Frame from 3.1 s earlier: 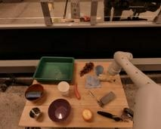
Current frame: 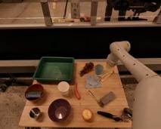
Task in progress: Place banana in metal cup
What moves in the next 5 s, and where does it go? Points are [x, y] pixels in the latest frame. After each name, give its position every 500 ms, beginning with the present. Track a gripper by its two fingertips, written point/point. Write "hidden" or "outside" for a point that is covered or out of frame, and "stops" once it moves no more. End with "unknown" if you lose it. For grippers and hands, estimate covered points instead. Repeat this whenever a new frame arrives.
yellow banana: [107, 76] [107, 76] [107, 76] [107, 76] [107, 76] [107, 76] [107, 78] [106, 78] [106, 72] [100, 70] [91, 73]
robot's right gripper: [110, 73]/[104, 62] [112, 74]/[105, 62] [113, 76]/[106, 64] [114, 79]/[108, 67] [114, 80]/[108, 68] [112, 80]/[107, 69] [111, 77]/[109, 73] [110, 75]/[110, 74] [112, 69]/[112, 69] [105, 65]/[105, 64] [90, 71]/[90, 70]

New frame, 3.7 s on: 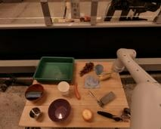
yellow banana: [105, 77] [106, 68] [97, 71] [88, 76] [80, 86] [72, 95] [65, 102] [58, 108] [50, 112] [44, 116] [40, 118]
robot's right gripper: [111, 74]/[111, 73] [112, 67]/[111, 66] [99, 66]/[98, 66] [87, 74]/[87, 74] [82, 81]/[81, 80] [73, 90]/[72, 89] [65, 94]/[63, 94] [57, 99]/[56, 98] [50, 103]/[49, 102] [44, 107]/[43, 106] [40, 108]/[39, 107]

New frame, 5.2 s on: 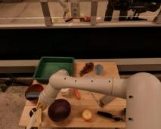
yellow banana: [39, 119] [36, 120] [33, 116] [35, 113] [35, 114] [33, 116] [32, 119] [31, 120] [30, 121] hidden hidden
metal cup: [36, 114] [36, 114] [36, 114] [36, 114] [36, 114] [36, 114] [36, 114] [36, 113] [36, 113] [38, 111] [39, 111]
robot's right gripper: [39, 109]/[38, 108] [36, 111]/[34, 110] [33, 107]/[32, 107] [34, 104]/[33, 103] [34, 105]/[33, 105] [33, 107]/[32, 106] [35, 110]/[26, 108] [39, 111]/[19, 107] [38, 109]/[18, 105] [39, 107]/[18, 104] [39, 107]/[18, 105]

